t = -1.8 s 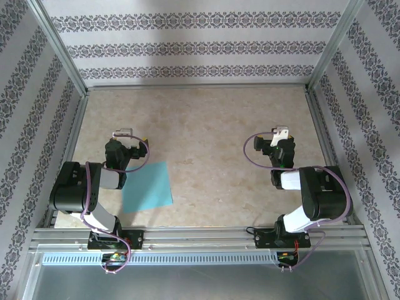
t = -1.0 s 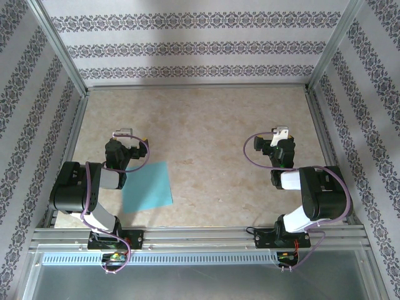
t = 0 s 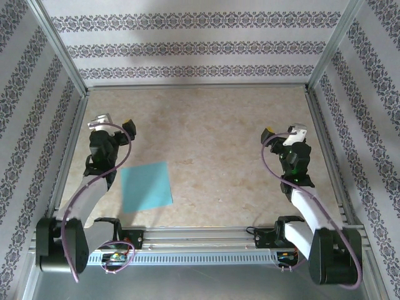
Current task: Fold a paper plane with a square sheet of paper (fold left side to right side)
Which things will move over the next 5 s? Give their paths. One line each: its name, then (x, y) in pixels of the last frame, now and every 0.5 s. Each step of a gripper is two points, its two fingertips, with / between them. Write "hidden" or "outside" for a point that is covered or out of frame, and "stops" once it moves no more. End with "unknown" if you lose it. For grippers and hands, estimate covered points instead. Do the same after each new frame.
light blue paper sheet: (146, 186) (146, 186) (150, 184) (168, 177) (191, 167) (197, 164) stops
robot's left gripper: (106, 127)/(128, 121) (138, 162)/(154, 152) (152, 183)/(169, 172) (173, 175)/(189, 166) (195, 164)/(211, 155) (202, 161)/(218, 151) (196, 146)/(212, 138) (182, 165)/(192, 160) (181, 172)/(189, 167) stops
robot's right gripper: (269, 128)/(290, 132) (247, 142)/(260, 150) (236, 146)/(250, 153) (238, 147)/(253, 154) (243, 148)/(259, 157) (243, 152)/(260, 161) (235, 147)/(253, 151) (206, 143)/(223, 141) (200, 150)/(218, 146) (198, 155)/(215, 151) (196, 161)/(209, 157)

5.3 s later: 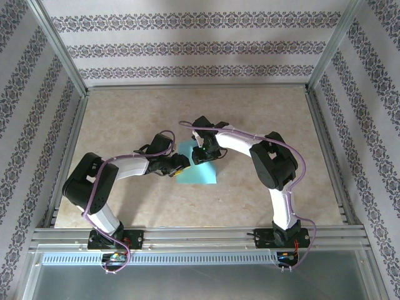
light blue paper sheet: (196, 163) (206, 153) (211, 139) (203, 139) (200, 144) (197, 156) (193, 168) (193, 170) (201, 168) stops
robot's left gripper: (183, 170)/(189, 166) (166, 152)/(176, 146) (174, 137)/(180, 138) (186, 131)/(188, 134) (187, 134)/(187, 134) (181, 163)/(181, 163) (177, 166)/(177, 166) (178, 168)/(183, 165) (190, 160)/(199, 156) (195, 164)/(204, 161) (198, 163)/(202, 162)
robot's right gripper: (197, 162)/(205, 160) (204, 153)/(208, 153) (211, 138)/(212, 138) (200, 142)/(201, 141) (211, 133)/(219, 132) (222, 151)/(229, 153) (213, 165)/(213, 165) stops

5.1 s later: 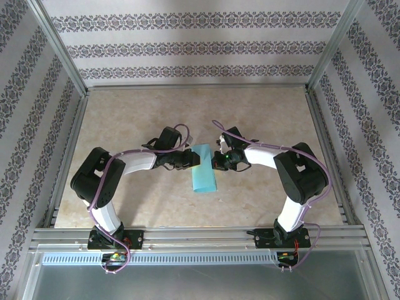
robot's left gripper: (198, 164)/(201, 163) (199, 165)/(199, 165) (198, 165)/(199, 164) (195, 164)/(199, 163) (187, 166)/(196, 164) (188, 174)/(198, 171) stops
robot's right gripper: (212, 167)/(212, 167) (217, 159)/(224, 161) (205, 160)/(211, 163) (207, 166)/(208, 166) (211, 168)/(211, 168) (210, 166)/(211, 166) (209, 167)/(210, 167) (208, 168)/(210, 168) (214, 160)/(221, 161) (221, 159)/(228, 160) (221, 159)/(228, 161)

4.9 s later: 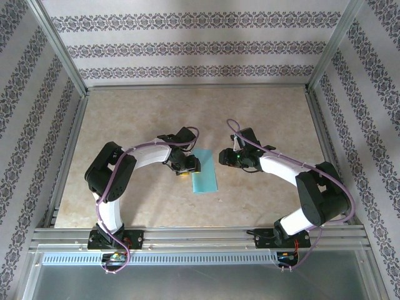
robot's left gripper: (188, 174)/(198, 172) (188, 174)/(198, 172) (188, 174)/(198, 173) (188, 174)/(199, 173) (188, 174)/(199, 173) (188, 175)/(199, 173) (188, 175)/(199, 173) (188, 175)/(199, 173) (188, 174)/(200, 172) (194, 163)/(203, 162) (200, 163)/(203, 163)
robot's right gripper: (221, 159)/(228, 161) (221, 161)/(229, 162) (220, 161)/(227, 162) (219, 162)/(226, 163) (217, 163)/(225, 165) (215, 165)/(222, 167) (214, 166)/(220, 168) (210, 169)/(210, 169) stops

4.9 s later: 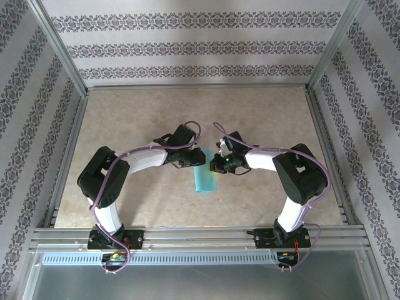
robot's left gripper: (201, 162)/(204, 162) (195, 168)/(197, 168) (184, 170)/(185, 169) (199, 167)/(200, 167) (200, 171)/(201, 171) (200, 172)/(201, 172) (200, 172)/(201, 172) (200, 172)/(201, 172) (198, 181)/(199, 181) (196, 187)/(197, 187) (202, 182)/(203, 182)
robot's right gripper: (210, 170)/(210, 170) (210, 170)/(210, 170) (210, 169)/(210, 170) (210, 169)/(210, 169) (210, 169)/(210, 169) (210, 167)/(210, 168) (202, 158)/(202, 159) stops

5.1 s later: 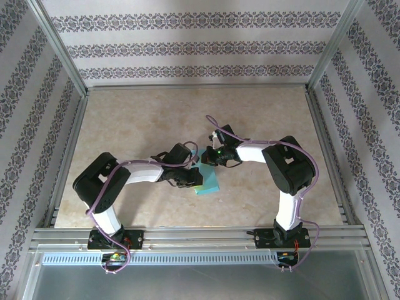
robot's left gripper: (202, 184)/(203, 184) (199, 189)/(200, 189) (194, 195)/(195, 195) (199, 173)/(200, 173) (198, 177)/(199, 177) (199, 177)/(200, 177) (199, 177)/(200, 177) (199, 172)/(200, 172) (198, 166)/(199, 166) (197, 165)/(198, 165) (193, 155)/(194, 155)
robot's right gripper: (202, 162)/(203, 162) (202, 162)/(203, 162) (202, 162)/(203, 162) (202, 162)/(203, 162) (202, 161)/(203, 161) (210, 157)/(210, 158) (209, 179)/(210, 179) stops

